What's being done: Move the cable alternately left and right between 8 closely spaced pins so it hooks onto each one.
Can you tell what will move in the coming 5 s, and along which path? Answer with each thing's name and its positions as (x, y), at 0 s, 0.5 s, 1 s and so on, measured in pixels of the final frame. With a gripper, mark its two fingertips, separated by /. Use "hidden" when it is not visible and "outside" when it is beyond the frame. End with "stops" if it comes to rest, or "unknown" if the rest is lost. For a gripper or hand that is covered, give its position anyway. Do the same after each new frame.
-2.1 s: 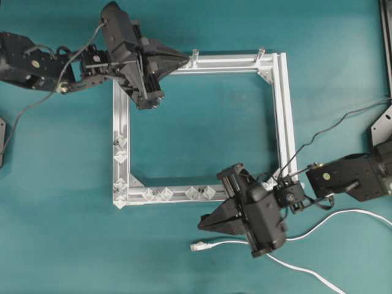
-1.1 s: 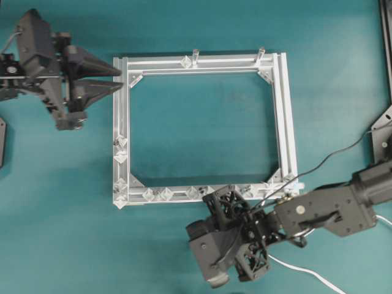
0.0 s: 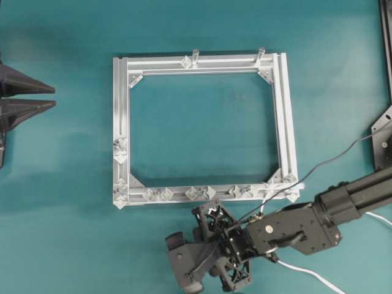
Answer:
white cable: (304, 238) (304, 238) (311, 239) (320, 238) (320, 237) (318, 236) (318, 236) (317, 234) (316, 231) (315, 231) (311, 231)
left gripper: (55, 91)/(56, 103) (52, 93)/(52, 106) (52, 100)/(52, 113) (52, 104)/(52, 117) stops
right gripper: (213, 241)/(217, 255) (216, 244)/(218, 250) (251, 230)/(252, 235) (294, 203)/(292, 207) (299, 194)/(296, 197) (292, 194)/(288, 197) (290, 194)/(287, 197) (284, 177)/(280, 180) (279, 153)/(275, 156) (274, 144)/(270, 147) (253, 146)/(249, 149)

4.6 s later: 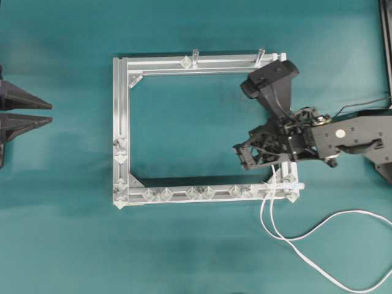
white cable: (315, 231) (311, 231) (310, 232) (312, 233) (312, 233) (313, 234) (312, 234) (310, 233) (306, 232) (304, 231) (303, 229)
right gripper: (273, 143)/(269, 146) (247, 147)/(244, 150) (239, 166)/(235, 169) (237, 186)/(233, 189) (235, 193)/(232, 196) (236, 195)/(232, 198) (239, 208)/(235, 211) (242, 229)/(238, 232) (229, 241)/(225, 244) (211, 235)/(208, 238) (197, 224)/(193, 227)

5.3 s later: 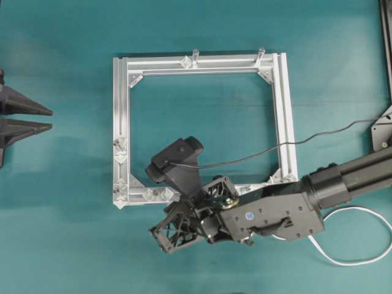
white cable: (302, 228) (303, 229) (303, 229) (303, 228) (298, 221) (293, 215) (288, 211) (288, 211) (290, 214) stops
right gripper: (188, 217)/(184, 221) (189, 205)/(185, 208) (189, 203)/(185, 206) (188, 198)/(184, 201) (184, 171)/(180, 174) (182, 151)/(178, 154) (160, 148)/(157, 151) (150, 161)/(146, 164) (149, 182)/(146, 185) (151, 195)/(148, 198) (152, 197)/(148, 201)

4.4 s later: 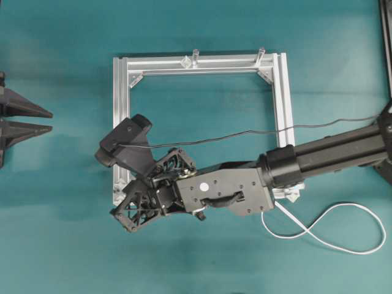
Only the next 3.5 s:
white cable: (290, 215) (290, 215) (289, 215) (284, 213) (277, 211) (270, 209) (265, 207) (264, 205)
right gripper: (151, 194)/(148, 197) (152, 197)/(148, 200) (152, 204)/(149, 207) (150, 217)/(146, 220) (137, 226)/(133, 229) (121, 230)/(117, 234) (110, 218)/(106, 221) (105, 200)/(101, 203)

